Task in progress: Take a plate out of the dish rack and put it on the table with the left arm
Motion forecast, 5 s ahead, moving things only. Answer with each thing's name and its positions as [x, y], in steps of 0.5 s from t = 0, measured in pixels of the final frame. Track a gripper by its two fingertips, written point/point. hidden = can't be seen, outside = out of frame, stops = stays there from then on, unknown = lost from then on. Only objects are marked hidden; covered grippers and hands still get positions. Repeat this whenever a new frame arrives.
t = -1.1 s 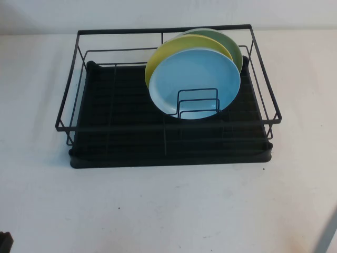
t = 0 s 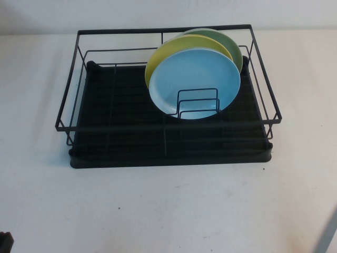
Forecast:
light blue plate: [194, 83] [194, 83] [194, 83] [194, 83] [194, 83] [194, 83] [195, 83] [195, 72] [189, 41] [186, 113] [178, 201]
robot's left gripper: [5, 243]/[6, 243] [3, 220]/[3, 220] outside [20, 61]/[20, 61] [127, 41]/[127, 41] [167, 50]/[174, 69] [181, 48]/[191, 67] [190, 55]/[192, 60] outside/[176, 0] [176, 115]/[179, 116] [152, 181]/[155, 182]

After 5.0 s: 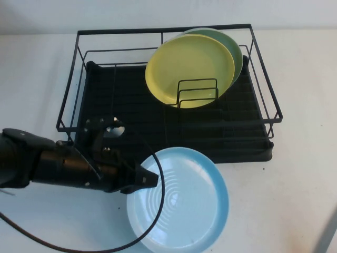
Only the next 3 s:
light blue plate: [178, 201] [185, 206] stops
robot's left gripper: [152, 181]/[155, 182] [151, 185]/[164, 188] [110, 118]/[111, 118] [77, 143]/[78, 143] [65, 151]/[65, 151] outside outside

